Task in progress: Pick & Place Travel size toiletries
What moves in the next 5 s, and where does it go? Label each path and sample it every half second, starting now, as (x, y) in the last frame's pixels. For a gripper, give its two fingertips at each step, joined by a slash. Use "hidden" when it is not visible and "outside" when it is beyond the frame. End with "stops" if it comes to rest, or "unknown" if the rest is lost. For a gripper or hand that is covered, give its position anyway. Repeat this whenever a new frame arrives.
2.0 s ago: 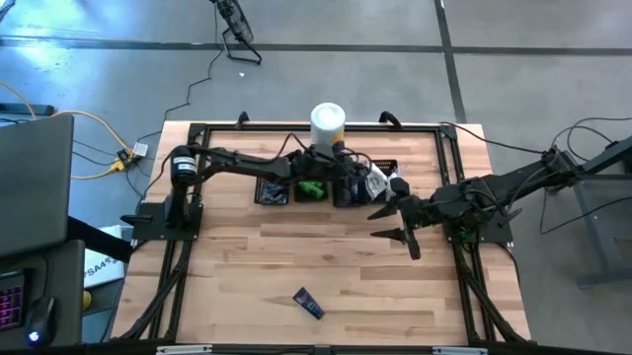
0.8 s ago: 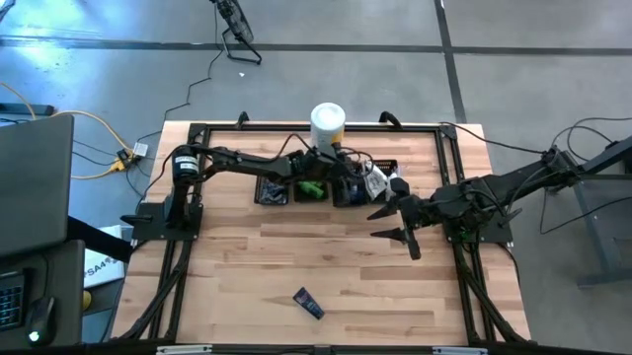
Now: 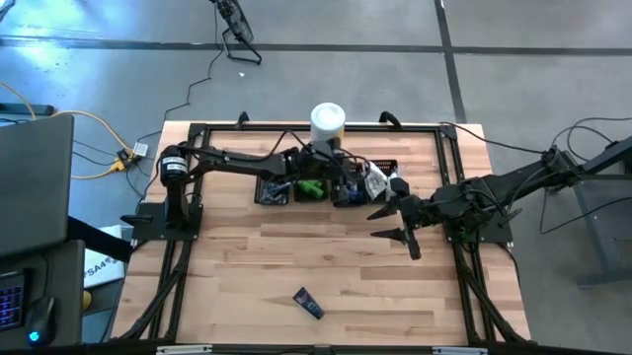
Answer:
robot's left gripper: (359, 166)/(359, 173) (363, 175)/(363, 178) (362, 187)/(362, 188) (335, 195)/(334, 195) (292, 199)/(292, 199) (273, 203)/(273, 203) (263, 200)/(263, 201) stops
robot's right gripper: (370, 233)/(368, 220) (370, 233)/(368, 220) (370, 233)/(367, 219) (370, 233)/(367, 219) (358, 224)/(357, 209) (332, 232)/(333, 219) (312, 275)/(312, 267) (319, 294)/(319, 293) (321, 309)/(325, 301) (310, 317)/(316, 308) (301, 314)/(301, 313)

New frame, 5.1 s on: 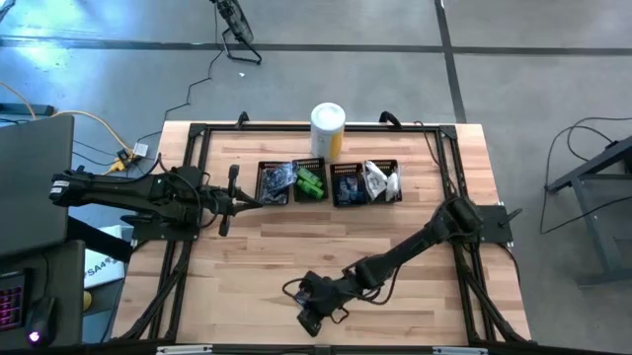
dark blue tube: (308, 303) hidden hidden hidden hidden (306, 286) (306, 285) (306, 285) (306, 285) (306, 285) hidden
robot's right gripper: (298, 318)/(298, 318) (305, 321)/(305, 321) (316, 308)/(316, 308) (310, 301)/(310, 301) (308, 290)/(308, 290) (302, 287)/(302, 287) (330, 277)/(330, 277) (325, 268)/(325, 268) (322, 271)/(322, 271) (321, 275)/(323, 268) (318, 293)/(322, 278)

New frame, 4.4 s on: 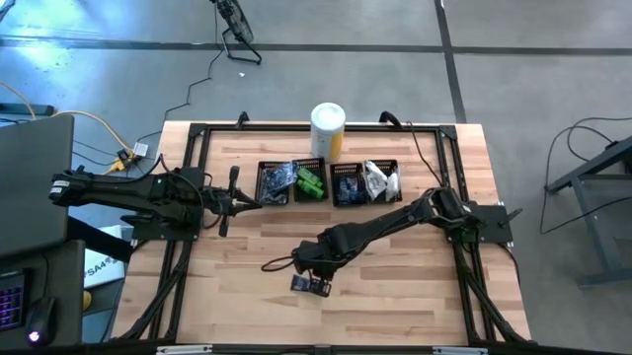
robot's right gripper: (321, 272)/(322, 268) (319, 291)/(323, 275) (318, 297)/(322, 281) (317, 294)/(322, 279) stops

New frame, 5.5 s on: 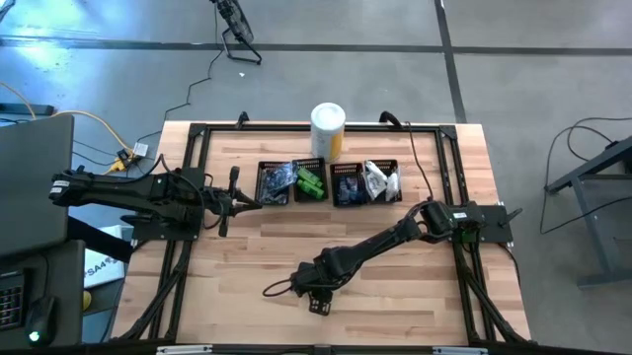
robot's right gripper: (321, 293)/(323, 285) (318, 289)/(320, 281) (323, 257)/(327, 248) (342, 214)/(347, 207) (351, 188)/(356, 181) (359, 191)/(364, 184) (357, 192)/(363, 183) (341, 195)/(341, 195) (315, 218)/(315, 218) (315, 213)/(315, 213) (331, 210)/(331, 210)

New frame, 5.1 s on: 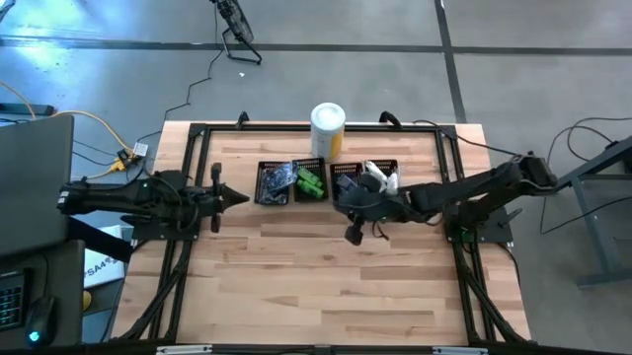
robot's left gripper: (250, 200)/(250, 200) (237, 195)/(237, 195) stops
robot's right gripper: (334, 208)/(334, 208) (350, 202)/(350, 202) (366, 196)/(366, 196) (384, 189)/(384, 189) (403, 186)/(403, 186) (414, 186)/(414, 186) (424, 191)/(424, 191) (411, 199)/(411, 199) (400, 208)/(400, 208) stops

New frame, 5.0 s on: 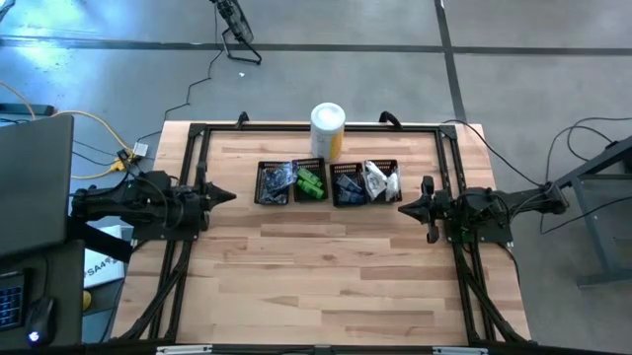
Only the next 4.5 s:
robot's left gripper: (237, 197)/(237, 197) (237, 200)/(237, 200) (240, 210)/(240, 210) (245, 219)/(245, 219) stops

